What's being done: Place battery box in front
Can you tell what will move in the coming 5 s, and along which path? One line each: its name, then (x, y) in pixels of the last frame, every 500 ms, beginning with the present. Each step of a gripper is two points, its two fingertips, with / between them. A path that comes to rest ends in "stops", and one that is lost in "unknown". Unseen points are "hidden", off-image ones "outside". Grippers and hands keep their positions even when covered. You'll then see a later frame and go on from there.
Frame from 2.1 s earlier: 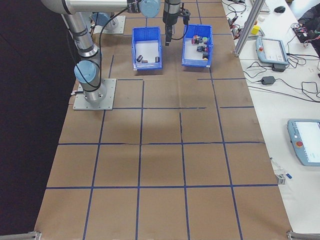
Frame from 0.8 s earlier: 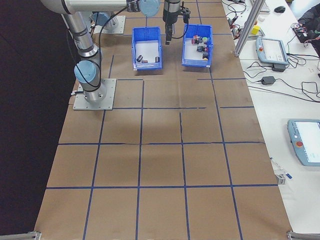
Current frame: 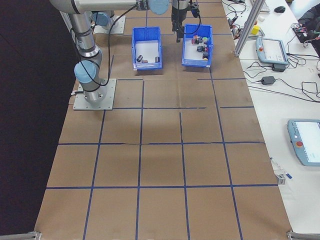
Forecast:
blue bin with dark batteries: (147, 48) (147, 48) (147, 48) (147, 48) (147, 48) (147, 48) (147, 48) (147, 48) (147, 47) (148, 46) (150, 41)
blue bin with coloured push buttons: (197, 46) (197, 46) (197, 46) (197, 46) (197, 46) (197, 46) (197, 46) (197, 45) (200, 44) (203, 42) (208, 45)
right gripper: (178, 42)/(175, 36) (185, 34)/(177, 30) (192, 27)/(180, 24) (195, 25)/(181, 23) (193, 28)/(180, 27) (192, 31)/(179, 31) (191, 35)/(179, 35) (191, 39)/(179, 39) (191, 37)/(183, 37) (191, 35)/(187, 35) (195, 38)/(193, 38)
left gripper: outside outside outside (129, 19)/(142, 18) (127, 26)/(140, 25) (125, 33)/(138, 32) (125, 38)/(138, 37) (126, 42)/(138, 41) (128, 41)/(137, 40) (131, 39)/(135, 39) (134, 33)/(136, 33)

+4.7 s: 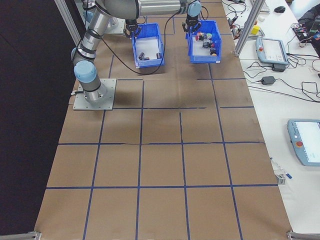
blue bin with dark batteries: (148, 45) (151, 36) (154, 27) (163, 25) (176, 30) (189, 34) (197, 38) (198, 43) (199, 47) stops
blue bin with coloured push buttons: (204, 41) (212, 49) (220, 57) (218, 63) (205, 68) (192, 74) (184, 78) (182, 79) (179, 80) (173, 80) (167, 80)
right gripper: (191, 34)/(190, 34) (199, 41)/(197, 41) (207, 48)/(204, 48) (204, 54)/(201, 54) (190, 60)/(187, 60) (176, 66)/(173, 66) (167, 69)/(164, 69) (165, 71)/(162, 71) (163, 71)/(160, 71) (158, 71)/(155, 71) (153, 70)/(150, 70)
left gripper: (132, 38)/(134, 38) (136, 28)/(138, 28) (140, 17)/(142, 17) (148, 15)/(150, 15) (161, 20)/(163, 20) (174, 26)/(177, 26) (183, 31)/(185, 31) (184, 34)/(186, 34) (184, 35)/(187, 36) (177, 24)/(185, 25) (171, 12)/(182, 14)

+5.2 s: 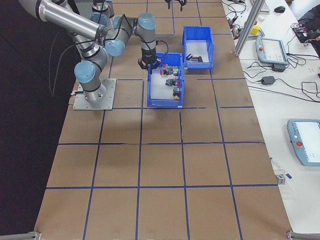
blue bin with coloured push buttons: (166, 80) (162, 71) (158, 64) (154, 58) (151, 53) stops
right gripper: (151, 70)/(148, 70) (147, 62)/(144, 62) (144, 55)/(141, 55) (141, 50)/(138, 50) (138, 45)/(135, 45) (137, 44)/(134, 44) (141, 43)/(135, 44) (147, 42)/(137, 43) (153, 43)/(140, 43) (163, 51)/(151, 47) (164, 50)/(157, 45)

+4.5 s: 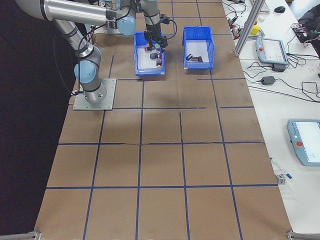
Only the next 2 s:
right gripper: (162, 51)/(150, 47) (164, 50)/(157, 45) (166, 49)/(164, 43) (167, 48)/(167, 42) (166, 48)/(166, 42)

